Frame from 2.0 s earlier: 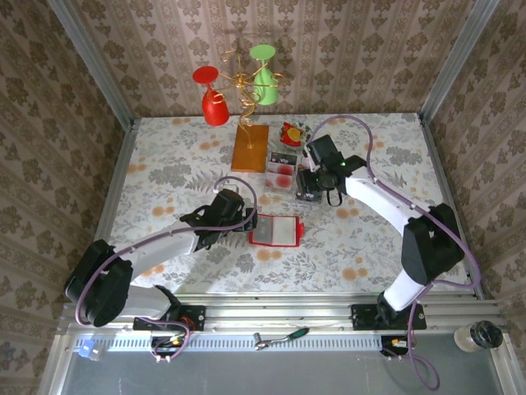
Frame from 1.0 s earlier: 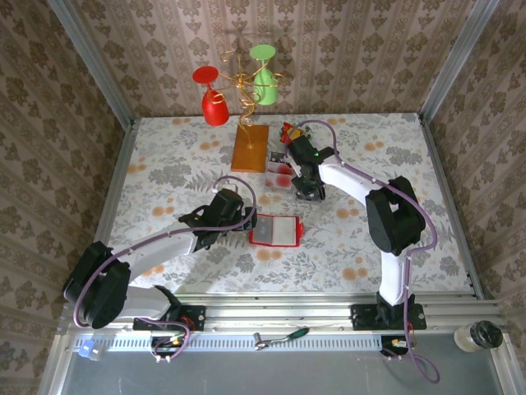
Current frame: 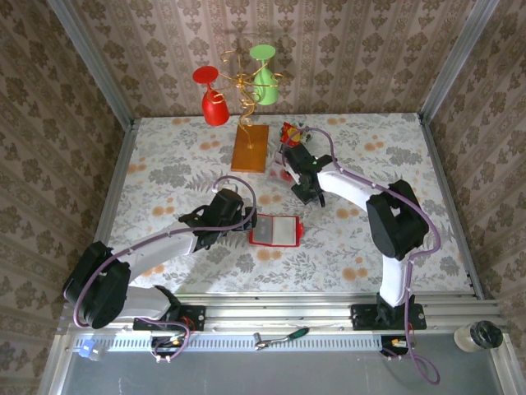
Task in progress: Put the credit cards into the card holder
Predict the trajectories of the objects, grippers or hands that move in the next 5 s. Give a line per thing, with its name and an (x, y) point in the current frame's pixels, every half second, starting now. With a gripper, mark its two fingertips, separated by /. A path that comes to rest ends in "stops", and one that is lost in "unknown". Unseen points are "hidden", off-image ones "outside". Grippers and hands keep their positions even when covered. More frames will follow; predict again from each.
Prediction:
black VIP credit card: (304, 195) (300, 196) (299, 189) (300, 196) (293, 207) (287, 217) (283, 222) (278, 219) (274, 221) stops
robot's left gripper: (221, 212)/(250, 213) (221, 212)/(250, 213) (221, 213)/(249, 214) (224, 210)/(253, 215) (227, 211)/(256, 219) (234, 214)/(261, 223) (231, 218)/(258, 228) (226, 222)/(253, 231) stops
robot's right gripper: (309, 192)/(310, 191) (306, 193)/(306, 192) (303, 178)/(303, 178) (305, 197)/(305, 197) (300, 215)/(300, 215) (293, 218)/(293, 218) (289, 223)/(290, 223) (283, 218)/(283, 218) (279, 221)/(279, 222) stops

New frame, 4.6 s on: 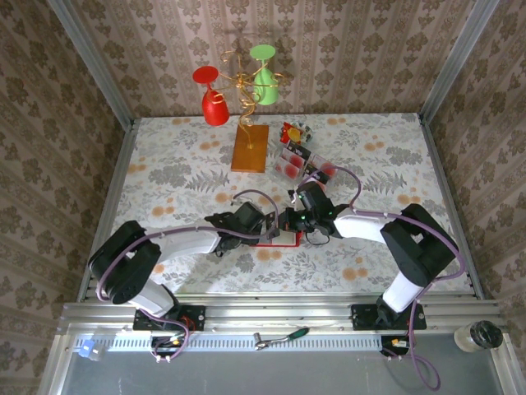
black VIP credit card: (271, 225) (273, 223) (276, 221) (278, 218) (279, 213) (278, 212) (279, 216) (278, 217) (277, 218) (275, 223) (275, 226)
robot's right gripper: (278, 223)/(278, 223) (277, 223)/(278, 224) (276, 223)/(277, 223) (283, 217)/(284, 217) (283, 212)/(284, 212) (282, 213)/(283, 213) (283, 216)/(283, 216) (282, 216)/(283, 216) (282, 219)/(282, 219) (280, 223)/(281, 223) (280, 227)/(281, 227)

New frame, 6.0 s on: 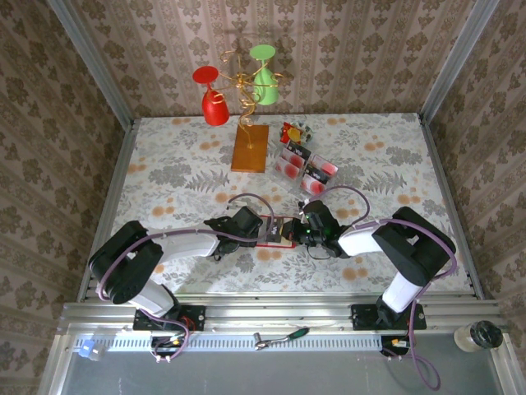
black VIP credit card: (275, 230) (275, 230) (274, 231) (273, 231) (271, 231) (270, 230) (266, 231) (264, 231) (266, 231) stops
robot's left gripper: (221, 226)/(249, 230) (221, 226)/(249, 230) (221, 226)/(249, 230) (221, 226)/(249, 230) (217, 225)/(246, 230) (206, 229)/(234, 231) (206, 231)/(235, 233) (207, 230)/(236, 232) (207, 230)/(235, 232) (208, 230)/(236, 231) (213, 226)/(242, 228)
robot's right gripper: (281, 231)/(282, 231) (282, 232)/(282, 232) (282, 232)/(282, 232) (280, 232)/(280, 232) (273, 231)/(276, 232) (273, 229)/(279, 229) (274, 230)/(276, 230) (265, 230)/(267, 230) (267, 234)/(270, 233) (280, 231)/(283, 231) (277, 227)/(279, 227)

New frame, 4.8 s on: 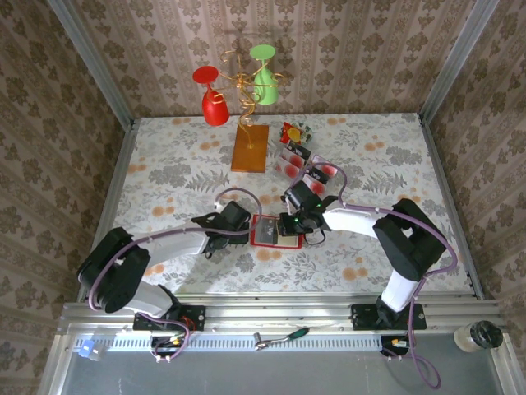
robot's left gripper: (211, 227)/(240, 229) (215, 227)/(243, 229) (216, 227)/(244, 229) (217, 227)/(245, 229) (217, 227)/(245, 229) (217, 226)/(245, 229) (209, 218)/(238, 218) (238, 219)/(266, 224) (246, 222)/(274, 228) (246, 228)/(273, 234) (246, 229)/(273, 235)
robot's right gripper: (280, 230)/(282, 230) (275, 229)/(277, 229) (269, 229)/(270, 229) (271, 223)/(273, 223) (270, 225)/(272, 225) (269, 224)/(271, 223) (284, 218)/(288, 218) (289, 222)/(292, 222) (287, 224)/(290, 224) (283, 223)/(286, 223) (280, 221)/(288, 221)

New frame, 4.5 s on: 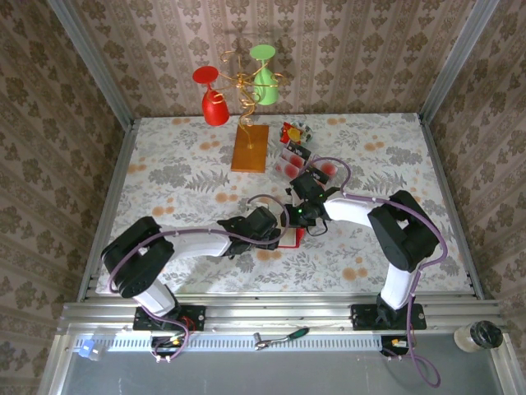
robot's left gripper: (245, 228)/(273, 234) (246, 229)/(273, 235) (246, 230)/(273, 235) (246, 230)/(273, 235) (232, 220)/(260, 223) (209, 220)/(238, 219) (210, 220)/(238, 219) (217, 222)/(244, 222) (233, 212)/(261, 217) (225, 221)/(252, 226) (225, 223)/(252, 228)
robot's right gripper: (283, 223)/(286, 223) (280, 221)/(288, 221) (281, 220)/(294, 221) (279, 219)/(289, 221) (268, 218)/(284, 221) (248, 220)/(268, 223) (244, 217)/(264, 221) (261, 202)/(280, 207) (297, 231)/(317, 232) (305, 231)/(306, 231) (305, 226)/(312, 226)

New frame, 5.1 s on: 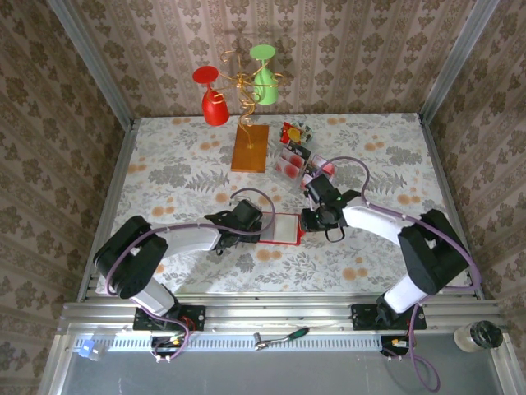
black VIP credit card: (316, 175) (316, 175) (316, 175) (316, 175) (316, 175) hidden hidden hidden (305, 180) (302, 180) (301, 178)
robot's right gripper: (304, 224)/(312, 224) (286, 221)/(287, 221) (274, 224)/(275, 224) (271, 226)/(271, 226) (269, 226)/(270, 226) (269, 218)/(272, 218) (297, 173)/(308, 171) (309, 178)/(318, 175) (314, 182)/(318, 179) (311, 181)/(311, 180) (305, 177)/(306, 176)

